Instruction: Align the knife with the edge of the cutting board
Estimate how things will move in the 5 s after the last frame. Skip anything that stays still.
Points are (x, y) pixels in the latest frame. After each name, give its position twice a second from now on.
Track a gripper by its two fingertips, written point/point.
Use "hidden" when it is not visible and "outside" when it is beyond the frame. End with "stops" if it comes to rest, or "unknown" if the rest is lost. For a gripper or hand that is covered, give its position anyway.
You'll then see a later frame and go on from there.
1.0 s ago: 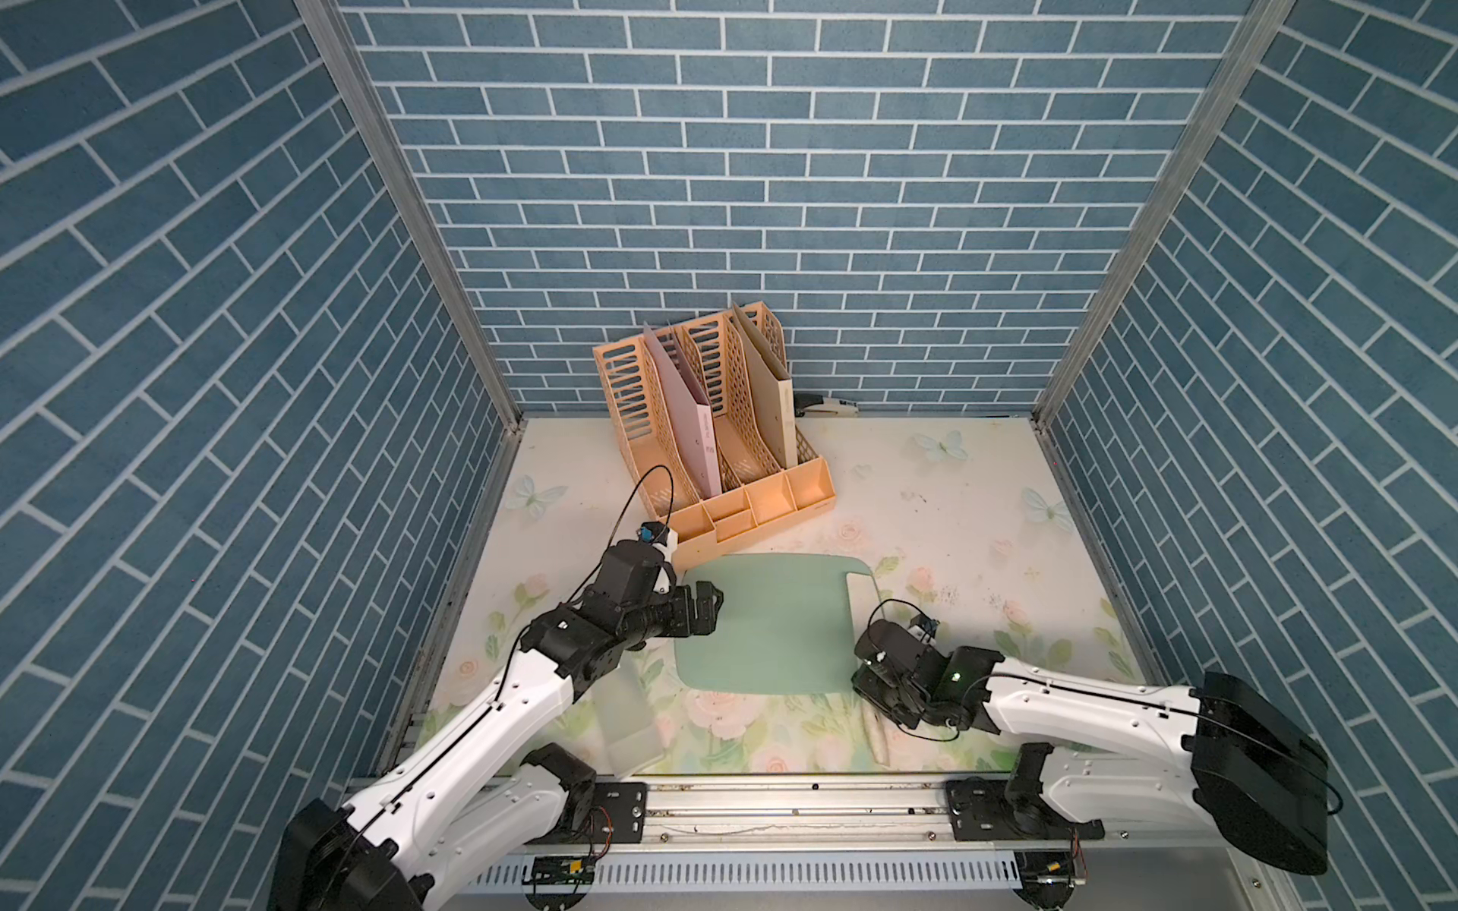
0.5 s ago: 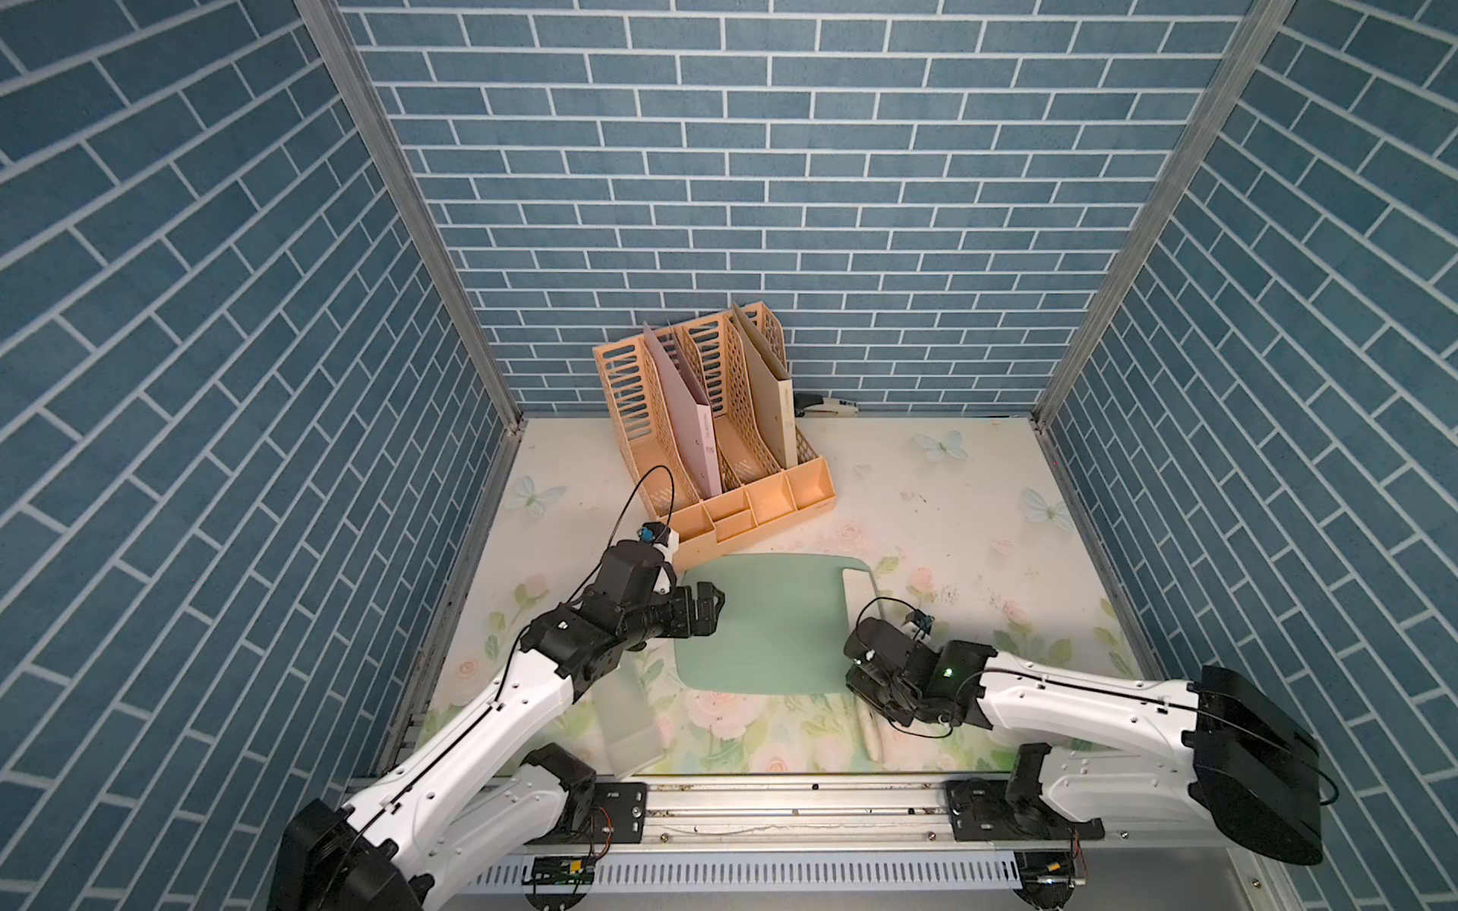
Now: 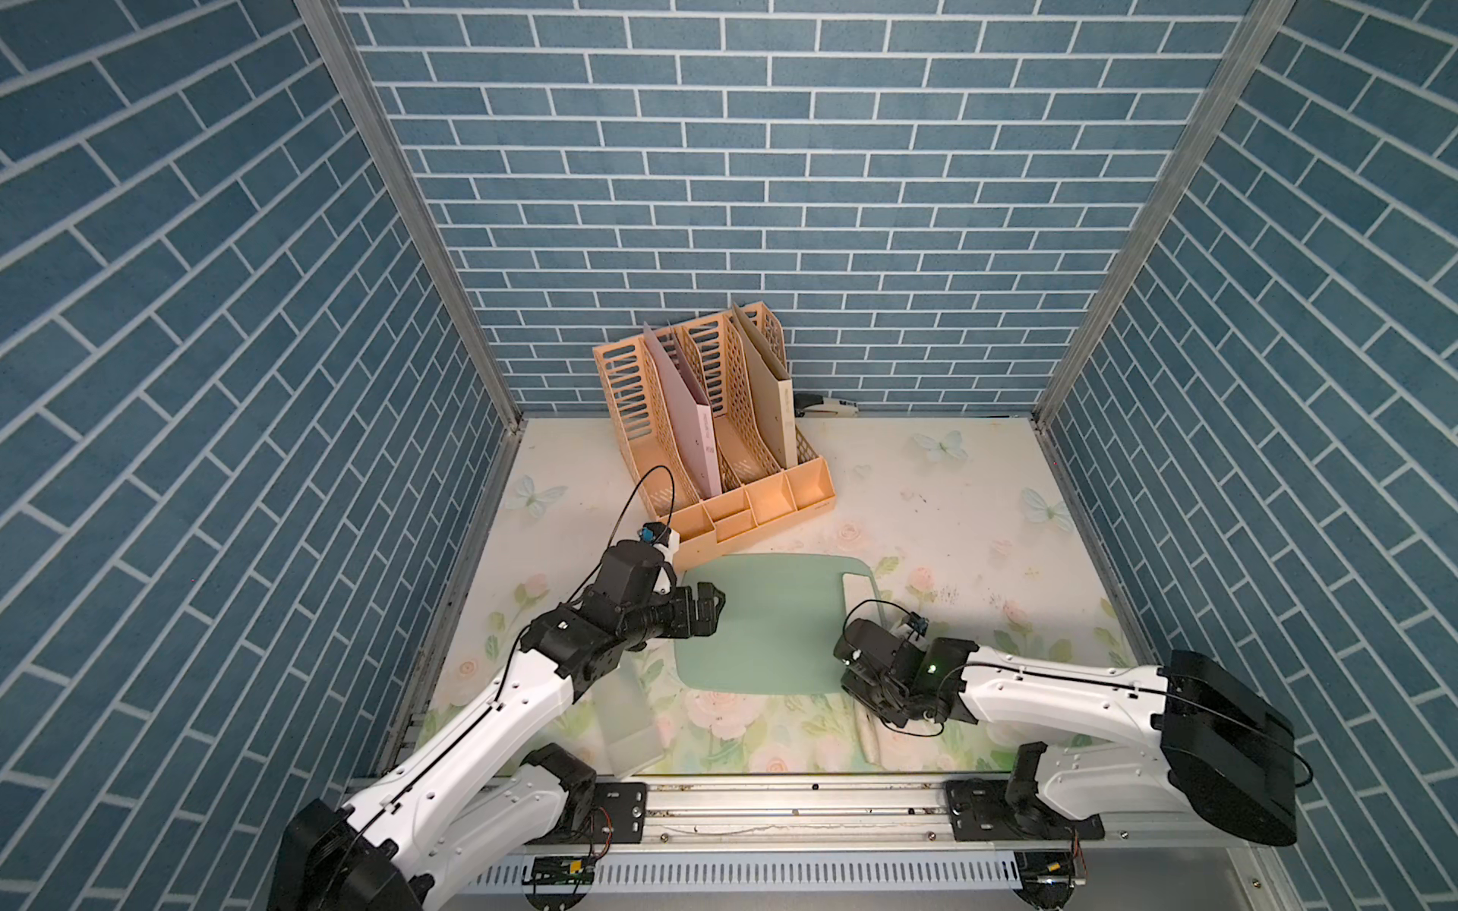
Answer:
robot's left gripper: (670, 598)/(724, 599) (671, 599)/(725, 599) (671, 599)/(725, 600) (671, 599)/(725, 600) (671, 599)/(725, 600) (671, 599)/(725, 599) (668, 596)/(722, 596) (659, 589)/(714, 587) (562, 574)/(624, 549) (534, 582)/(596, 561) (542, 557)/(600, 545)
robot's right gripper: (848, 678)/(866, 691) (850, 676)/(867, 691) (851, 676)/(868, 691) (848, 674)/(868, 690) (843, 670)/(868, 690) (845, 660)/(879, 686) (884, 581)/(934, 607) (909, 578)/(960, 589) (946, 521)/(1001, 536) (986, 566)/(1048, 579) (996, 541)/(1053, 550)

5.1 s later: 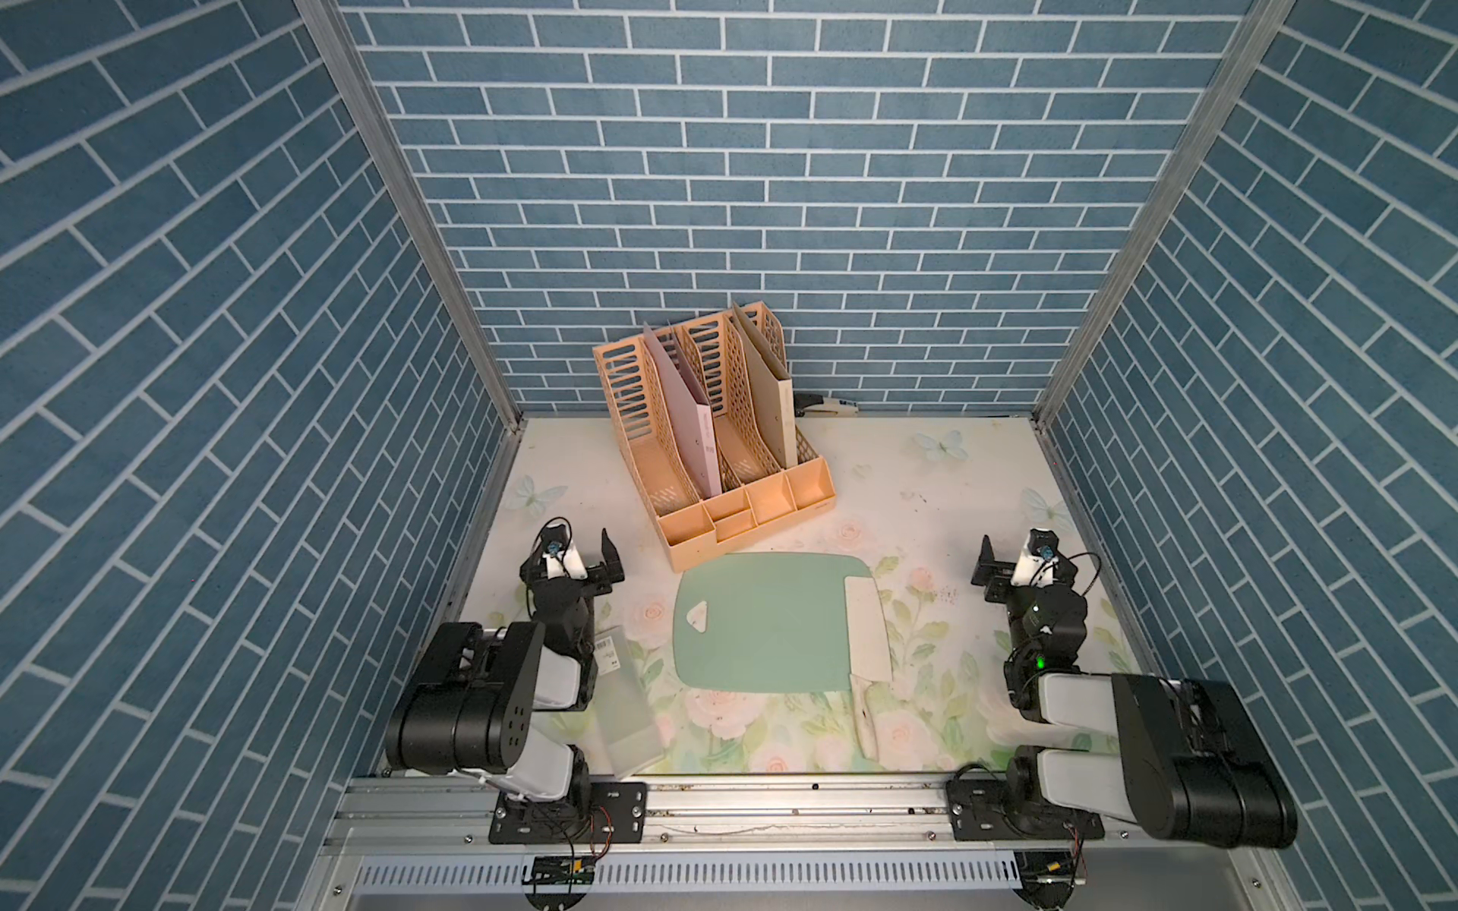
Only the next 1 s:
robot's right gripper: (987, 539)/(1046, 545) (961, 530)/(1019, 530) (960, 532)/(1018, 532)

